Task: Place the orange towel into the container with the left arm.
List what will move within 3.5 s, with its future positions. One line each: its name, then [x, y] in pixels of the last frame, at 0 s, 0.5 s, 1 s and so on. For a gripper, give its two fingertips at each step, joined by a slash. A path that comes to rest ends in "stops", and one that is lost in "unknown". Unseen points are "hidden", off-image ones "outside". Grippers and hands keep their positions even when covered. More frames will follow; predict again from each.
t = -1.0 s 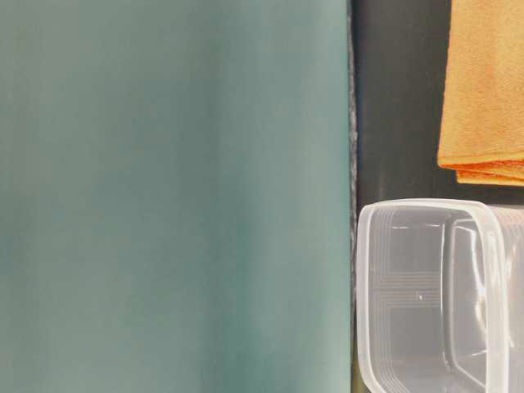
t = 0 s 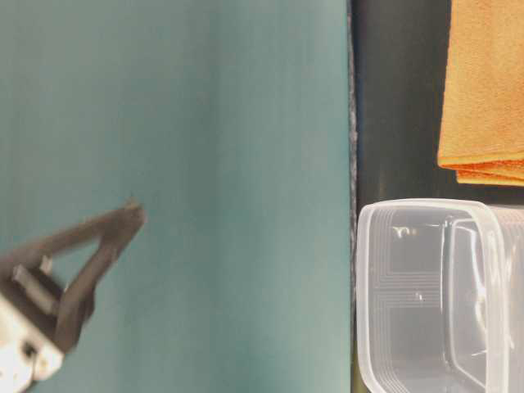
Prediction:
orange towel: [486, 92] [486, 92] [486, 92] [486, 92] [418, 76] [144, 237] [340, 312] [395, 304]
black robot gripper: [136, 205]/[143, 214] [297, 130]/[302, 154] [459, 55]/[460, 94] [522, 42]/[522, 59] [331, 34]/[331, 44] [5, 252]/[5, 256] [226, 320]/[226, 328] [310, 311]/[310, 320]

